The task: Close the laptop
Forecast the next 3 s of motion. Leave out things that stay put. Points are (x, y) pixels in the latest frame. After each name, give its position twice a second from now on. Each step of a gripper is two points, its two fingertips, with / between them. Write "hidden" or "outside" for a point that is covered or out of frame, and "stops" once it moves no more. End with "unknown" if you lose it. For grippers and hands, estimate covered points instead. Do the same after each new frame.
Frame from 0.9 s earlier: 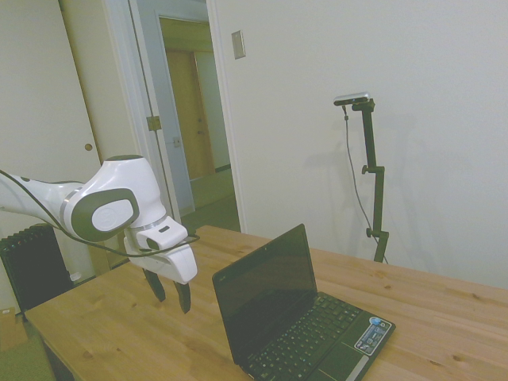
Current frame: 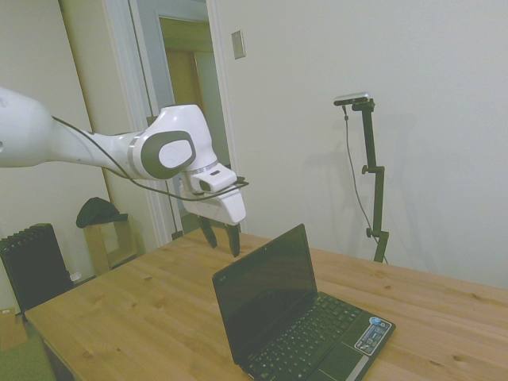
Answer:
black laptop: (295, 314) (295, 314) (295, 314) (295, 314) (297, 315) (308, 325) (316, 345)
gripper: (233, 253)/(213, 245) (253, 251)/(233, 242) (258, 248)/(245, 242) (253, 247)/(251, 246) (259, 257)/(259, 257) (266, 297)/(266, 297) (296, 364)/(296, 364)

